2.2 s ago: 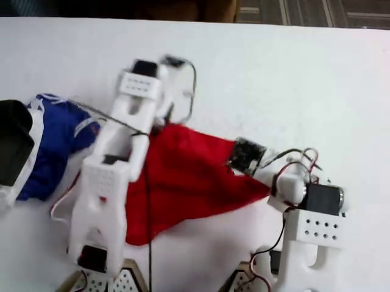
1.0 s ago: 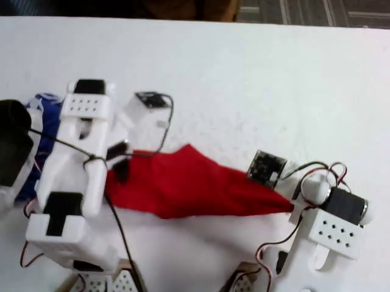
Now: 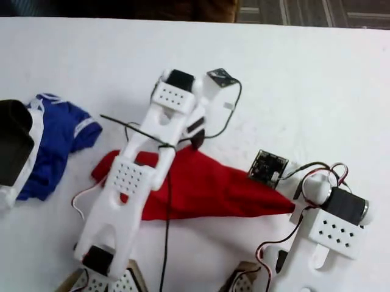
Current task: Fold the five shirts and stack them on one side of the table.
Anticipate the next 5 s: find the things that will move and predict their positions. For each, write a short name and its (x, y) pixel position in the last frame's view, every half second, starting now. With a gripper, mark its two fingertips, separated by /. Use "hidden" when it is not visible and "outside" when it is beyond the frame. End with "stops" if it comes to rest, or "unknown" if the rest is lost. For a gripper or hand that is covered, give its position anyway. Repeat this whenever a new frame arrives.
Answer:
red shirt: (186, 186) (186, 186) (186, 187) (183, 172) (180, 157) (178, 145) (176, 148) (175, 149) (177, 150) (178, 147) (177, 133)
left gripper: (196, 149)/(174, 139) (193, 155)/(180, 148) (191, 160)/(186, 157) (169, 135)/(164, 132) (147, 111)/(142, 108) (130, 92)/(125, 89) (133, 94)/(127, 91) (134, 95)/(129, 92) (134, 95)/(129, 92) (132, 87)/(126, 85) (120, 50)/(113, 48)
right gripper: (294, 209)/(297, 205) (295, 208)/(298, 204) (295, 207)/(298, 203) (289, 198)/(293, 192) (282, 189)/(288, 181) (274, 181)/(281, 171) (258, 181)/(272, 166) (246, 176)/(264, 158) (247, 157)/(260, 145) (257, 139)/(261, 136) (273, 128)/(278, 123)

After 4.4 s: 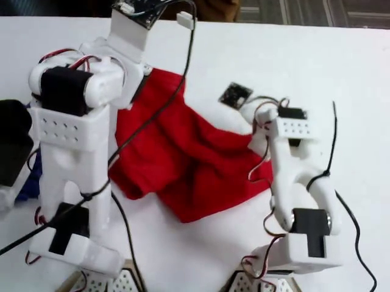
red shirt: (179, 150) (178, 136) (177, 123) (167, 142) (160, 156) (174, 138) (183, 126) (180, 122) (180, 130) (181, 146) (184, 156)
left gripper: (134, 95)/(129, 92) (122, 57)/(116, 55) (110, 20)/(103, 19) (51, 52)/(47, 50) (6, 72)/(4, 68) (58, 23)/(49, 22) (118, 18)/(112, 17) (115, 23)/(109, 22) (108, 47)/(103, 46) (108, 91)/(103, 89) (110, 138)/(105, 135)
right gripper: (253, 142)/(258, 138) (269, 131)/(275, 126) (285, 119)/(291, 113) (332, 130)/(339, 126) (365, 129)/(372, 126) (336, 77)/(341, 74) (305, 55)/(310, 53) (282, 41)/(287, 40) (271, 51)/(276, 49) (268, 78)/(274, 77) (275, 105)/(280, 103)

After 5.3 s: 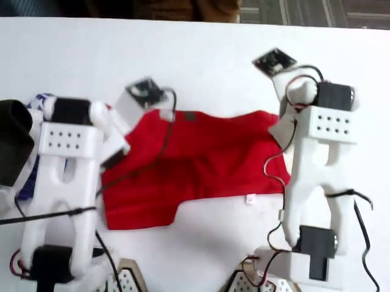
left gripper: (111, 167)/(107, 162) (118, 180)/(113, 174) (124, 193)/(119, 187) (131, 206)/(126, 199) (141, 143)/(119, 136) (143, 130)/(119, 126) (143, 130)/(119, 127) (144, 132)/(120, 128) (144, 133)/(121, 130) (144, 133)/(121, 130) (136, 100)/(108, 97)
right gripper: (279, 120)/(284, 118) (280, 137)/(285, 135) (280, 154)/(285, 151) (281, 170)/(286, 168) (277, 180)/(289, 177) (288, 203)/(305, 196) (289, 188)/(305, 182) (286, 162)/(301, 158) (284, 136)/(296, 134) (296, 139)/(316, 136) (312, 125)/(335, 120)

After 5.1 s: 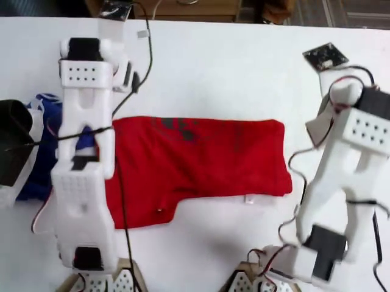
red shirt: (186, 165) (186, 165) (186, 165) (186, 165) (186, 165) (186, 165) (186, 165) (186, 164) (188, 161) (191, 157) (194, 156)
left gripper: (135, 93)/(106, 90) (124, 135)/(100, 124) (113, 176)/(94, 159) (110, 214)/(97, 189) (114, 228)/(109, 198) (120, 227)/(119, 195) (125, 221)/(124, 194) (131, 211)/(130, 197) (136, 185)/(135, 179) (141, 169)/(139, 163) (148, 157)/(144, 151)
right gripper: (316, 122)/(339, 116) (300, 148)/(321, 141) (284, 175)/(303, 165) (309, 206)/(327, 196) (326, 224)/(345, 217) (331, 228)/(350, 222) (331, 228)/(350, 222) (332, 227)/(351, 221) (333, 224)/(352, 218) (329, 219)/(348, 213) (323, 216)/(342, 209)

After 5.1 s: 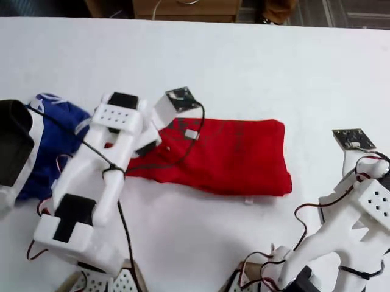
left gripper: (149, 153)/(146, 148) (154, 134)/(135, 119) (129, 174)/(118, 151) (105, 214)/(100, 184) (107, 214)/(104, 195) (112, 196)/(111, 189) (124, 166)/(121, 160) (136, 141)/(131, 133) (136, 131)/(126, 116) (129, 153)/(122, 129) (137, 170)/(134, 145)
right gripper: (322, 216)/(341, 208) (313, 216)/(331, 206) stops

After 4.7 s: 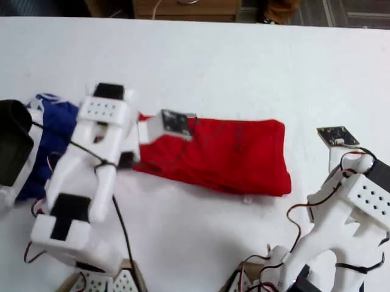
left gripper: (127, 169)/(124, 141) (143, 171)/(140, 148) (157, 162)/(152, 147) (150, 142)/(142, 129) (126, 123)/(112, 112) (110, 133)/(100, 118) (106, 144)/(100, 127) (103, 151)/(96, 134) (78, 135)/(66, 122) (71, 138)/(55, 125) (80, 158)/(65, 143)
right gripper: (311, 216)/(330, 206) (312, 215)/(330, 205) (312, 215)/(330, 205) (313, 213)/(331, 203) (314, 208)/(333, 199) (295, 160)/(315, 153) (277, 132)/(296, 126) (280, 137)/(294, 133) (285, 139)/(298, 138) (280, 160)/(296, 157) (266, 161)/(284, 158)

